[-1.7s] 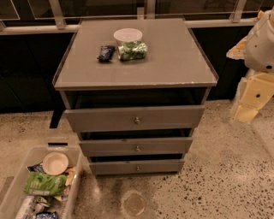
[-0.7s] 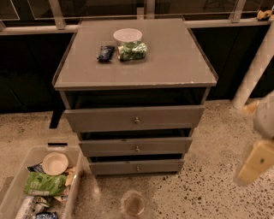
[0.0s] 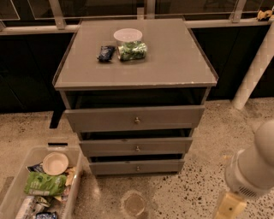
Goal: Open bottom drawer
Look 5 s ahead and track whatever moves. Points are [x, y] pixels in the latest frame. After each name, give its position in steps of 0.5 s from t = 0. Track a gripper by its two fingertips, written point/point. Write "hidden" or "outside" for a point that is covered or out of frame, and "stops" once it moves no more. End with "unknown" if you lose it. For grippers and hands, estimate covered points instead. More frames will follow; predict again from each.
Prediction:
robot gripper: [225, 158]/[215, 217] [223, 166]/[213, 217] [222, 175]/[211, 217] [230, 183]/[219, 217] [238, 179]/[233, 217] [221, 172]/[225, 217] [213, 169]/[219, 214] [208, 165]/[212, 209] [197, 155]/[198, 197] [196, 156]/[196, 198] [189, 161]/[189, 200]

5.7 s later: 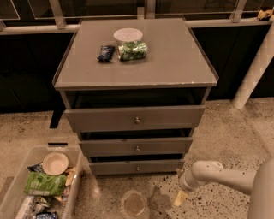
robot gripper: [177, 169]/[176, 205] [177, 169]/[175, 204] [177, 169]/[174, 203] [171, 168]/[169, 200] [169, 170]/[167, 201] [167, 170]/[167, 201] [165, 169]/[168, 200] [168, 169]/[171, 201] [171, 172]/[175, 205] [173, 168]/[171, 201] [178, 165]/[170, 197]

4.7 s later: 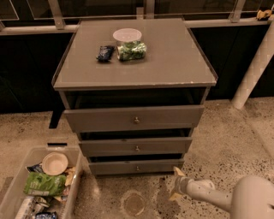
robot gripper: [174, 167]/[170, 200] [179, 164]/[171, 195] [184, 161]/[172, 191] [185, 159]/[172, 189] [174, 158]/[167, 190] [167, 158]/[162, 191] [167, 158]/[163, 191] [164, 157]/[161, 189] [162, 156]/[159, 188] [160, 157]/[159, 188] [159, 159]/[163, 191]

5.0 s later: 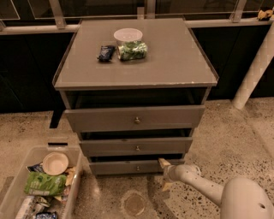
robot gripper: [159, 159]/[163, 191] [159, 158]/[162, 188] [160, 157]/[161, 184] [159, 156]/[160, 181] [158, 156]/[158, 179] [156, 156]/[155, 175] [155, 157]/[153, 169] [155, 157]/[153, 169] [155, 157]/[153, 169] [154, 159]/[154, 171] [154, 160]/[154, 173]

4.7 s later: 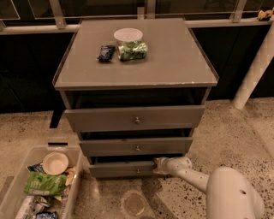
gray drawer with metal knob: [137, 165] [137, 166] [137, 167] [137, 168] [137, 169] [137, 169] [137, 170] [137, 170] [137, 171] stops
robot gripper: [154, 159]/[154, 172] [154, 161]/[154, 173] [154, 164]/[154, 176] [154, 165]/[154, 178] [154, 166]/[155, 179] [155, 167]/[155, 180] [155, 168]/[155, 181] [155, 169]/[156, 182] [155, 171]/[156, 184] [156, 172]/[156, 185] [156, 173]/[156, 186]

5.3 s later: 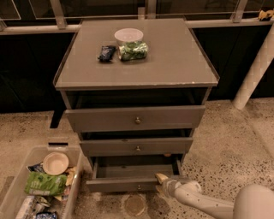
gray drawer with metal knob: [138, 173] [138, 174] [137, 175] [138, 176] [138, 176] [138, 177] [138, 178] [138, 179] [138, 180] [138, 181] [138, 183]
orange fruit: [167, 152] [167, 152] [167, 153] [168, 154] [168, 156] [168, 157] [168, 158] [168, 159] [169, 161] [169, 163] [169, 164]
robot gripper: [156, 174]/[157, 187] [156, 177]/[156, 190] [156, 178]/[157, 191] [156, 179]/[157, 192] [157, 180]/[157, 193] [157, 182]/[158, 195] [158, 184]/[158, 196] [158, 185]/[159, 198] [158, 186]/[159, 199] [159, 188]/[159, 201] [159, 191]/[159, 204]

